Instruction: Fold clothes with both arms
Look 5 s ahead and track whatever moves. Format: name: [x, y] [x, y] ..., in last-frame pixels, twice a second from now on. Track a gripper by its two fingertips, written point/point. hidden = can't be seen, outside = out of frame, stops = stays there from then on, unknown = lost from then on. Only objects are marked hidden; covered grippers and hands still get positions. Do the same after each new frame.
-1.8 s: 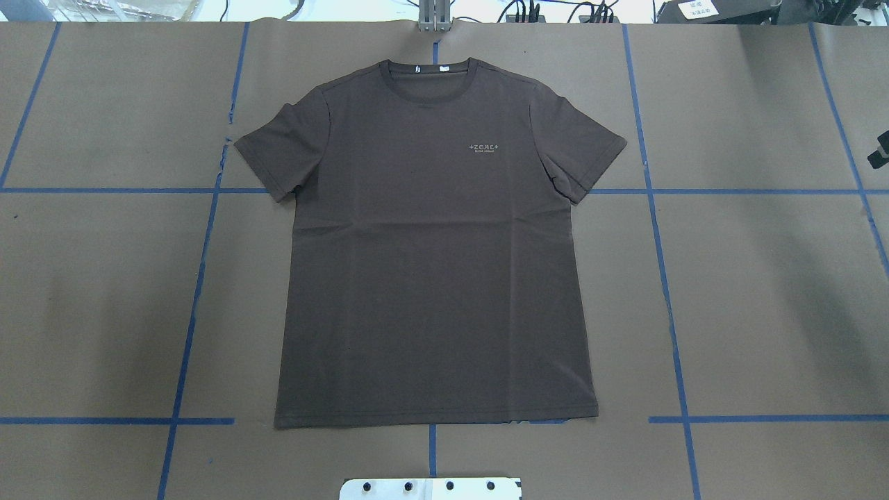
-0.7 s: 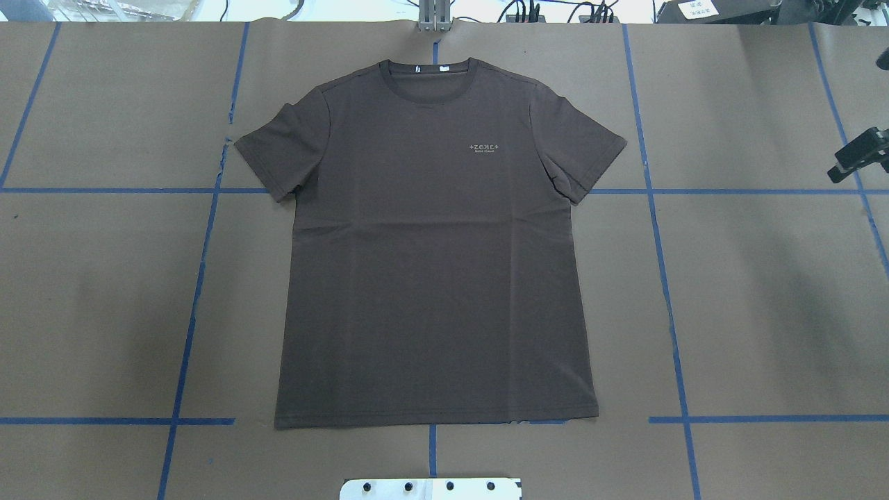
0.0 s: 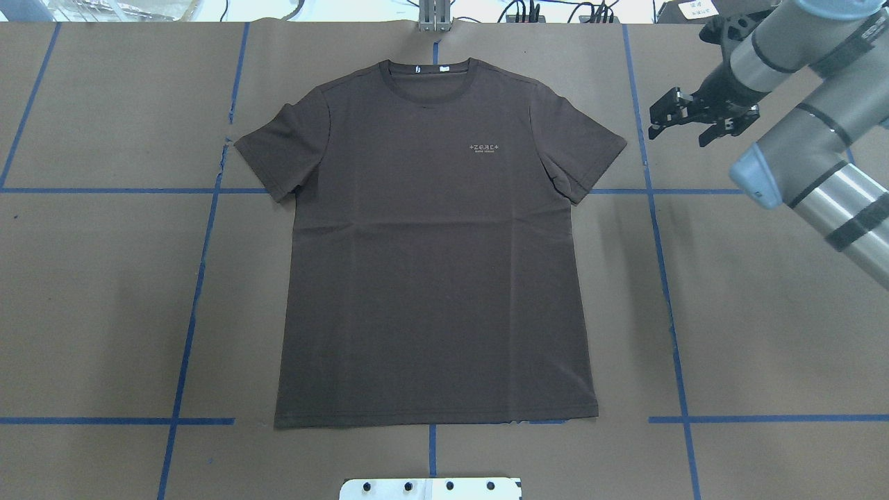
robot's left gripper: outside outside outside outside outside outside outside [1, 157]/[45, 168] [165, 148]/[211, 148] [216, 144]/[260, 141] [229, 150]/[260, 148]
robot's right gripper: [652, 137]/[699, 143] [609, 133]/[651, 138] [607, 136]/[639, 140] [611, 141]/[628, 143] [607, 136]/[607, 136] [573, 127]/[574, 127] [504, 124]/[504, 124] [468, 125]/[485, 130] [471, 139]/[515, 154] [515, 166]/[561, 184] [520, 170]/[566, 188]

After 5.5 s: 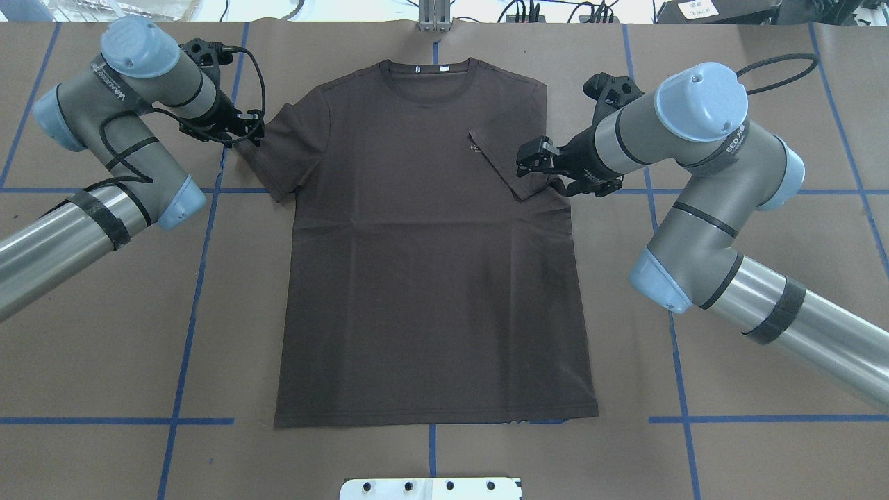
robot's left gripper: [233, 145]/[259, 144] [246, 145]/[247, 145] [281, 122]/[281, 122] [359, 139]/[360, 139] [372, 145]/[373, 145] [372, 146]/[392, 139] [344, 190]/[383, 176] [338, 197]/[377, 183] stops
robot's right gripper: [521, 173]/[566, 191] [523, 175]/[569, 193] [524, 176]/[570, 193] [525, 176]/[570, 193] [525, 178]/[571, 195] [518, 185]/[564, 205] [515, 303]/[563, 324] [573, 394]/[614, 419] [589, 413]/[610, 426] [588, 411]/[610, 425] [581, 410]/[607, 426]

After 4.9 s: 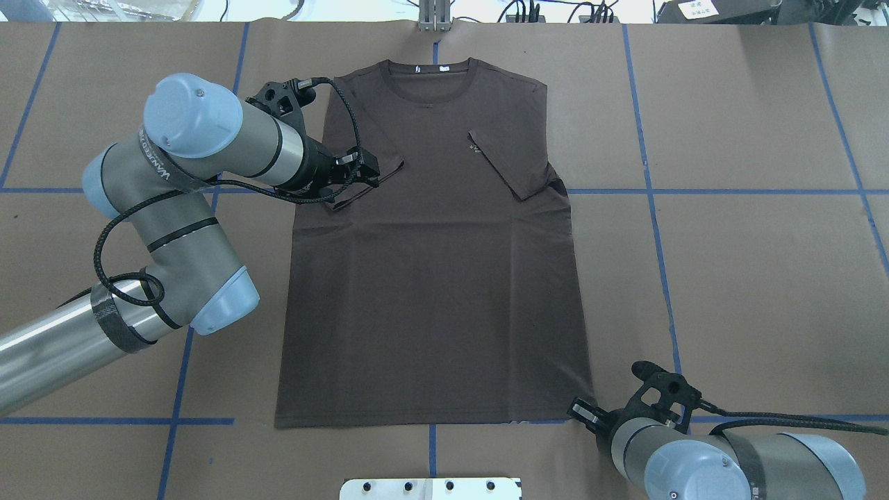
robot's left gripper: [335, 196]/[376, 182] [332, 197]/[372, 183] [330, 205]/[370, 191] [310, 318]/[349, 301] [270, 398]/[308, 379] [261, 427]/[296, 408] [266, 431]/[293, 417] [275, 426]/[283, 422] [273, 427]/[274, 426] [261, 438]/[290, 423] [264, 438]/[292, 424]
robot's right gripper: [583, 410]/[608, 426] [583, 406]/[598, 415] [590, 404]/[591, 405] stops

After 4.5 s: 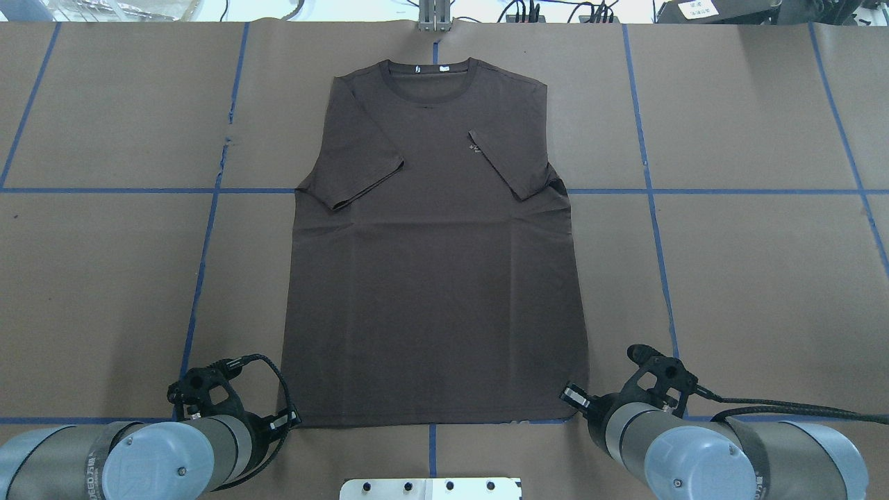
robot's left gripper: [261, 438]/[290, 423] [264, 439]/[292, 425] [269, 439]/[294, 427] [283, 434]/[284, 434] [282, 426]/[283, 426] [281, 423]/[283, 422] [263, 429]/[298, 414] [263, 429]/[296, 415] [275, 424]/[285, 420] [280, 418]/[282, 417] [291, 422]/[292, 421]
robot's right gripper: [583, 402]/[584, 402] [584, 402]/[585, 403] [584, 402]/[585, 402] [585, 402]/[586, 402] [585, 401]/[586, 402] [585, 401]/[586, 402] [585, 401]/[586, 402] [585, 401]/[586, 402] [585, 401]/[586, 402] [586, 401]/[587, 401] [606, 404]/[607, 405]

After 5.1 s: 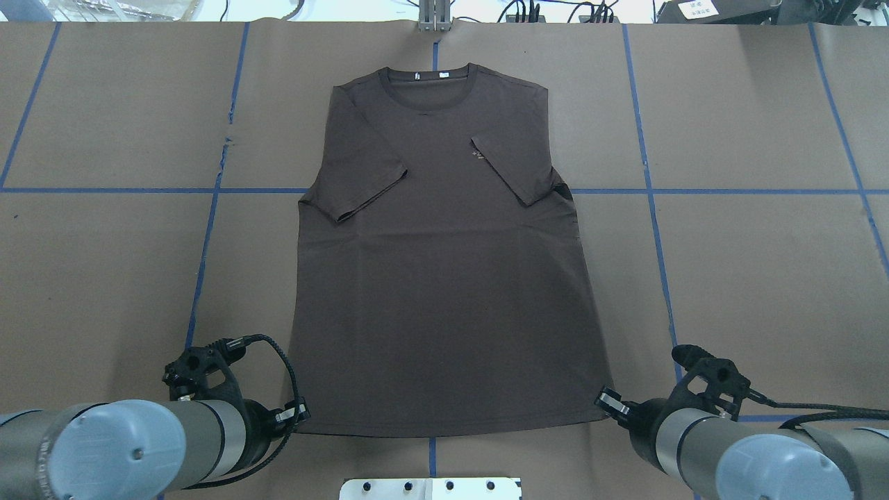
dark brown T-shirt: [443, 261] [441, 276] [437, 246] [434, 211] [431, 189] [428, 187] [428, 186] [428, 186] [428, 186] [428, 186] [431, 194]
robot's left gripper: [290, 425]/[291, 425] [275, 427]/[277, 427] [308, 258]/[310, 258] [296, 162]/[297, 162] [277, 136]/[278, 136] [279, 131]/[280, 131] [275, 132]/[293, 124] stops
robot's right gripper: [612, 408]/[613, 409] [621, 381]/[622, 382] [572, 258]/[573, 259] [562, 165]/[563, 166] [549, 118]/[550, 119] [544, 117]/[546, 118] [535, 123]/[558, 139] [543, 191]/[571, 210] [546, 229]/[574, 249] [554, 236]/[582, 255] [566, 246]/[571, 250]

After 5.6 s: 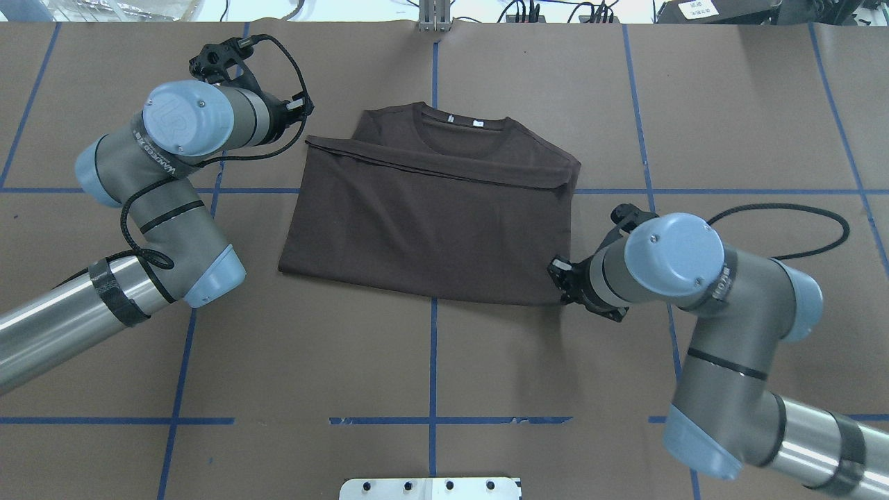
dark brown T-shirt: [436, 208] [475, 285] [496, 335] [501, 350] [501, 350] [501, 350] [501, 350] [501, 350] [488, 334] [466, 308] [453, 292]
robot's left gripper: [288, 123]/[303, 116] [308, 150]/[326, 141] [315, 194]/[336, 183] [311, 257]/[332, 244] [317, 317]/[339, 302] [316, 337]/[338, 322] [317, 342]/[339, 326] [322, 341]/[336, 331] [330, 333]/[331, 333] [320, 247]/[321, 247] [341, 129]/[342, 129]
robot's right gripper: [569, 299]/[570, 300] [587, 420]/[587, 420] outside [586, 456]/[621, 482] [575, 305]/[621, 353] [565, 270]/[610, 315] [565, 270]/[609, 315] [564, 271]/[609, 316] [565, 270]/[609, 315] [562, 264]/[606, 309] [561, 259]/[605, 304]

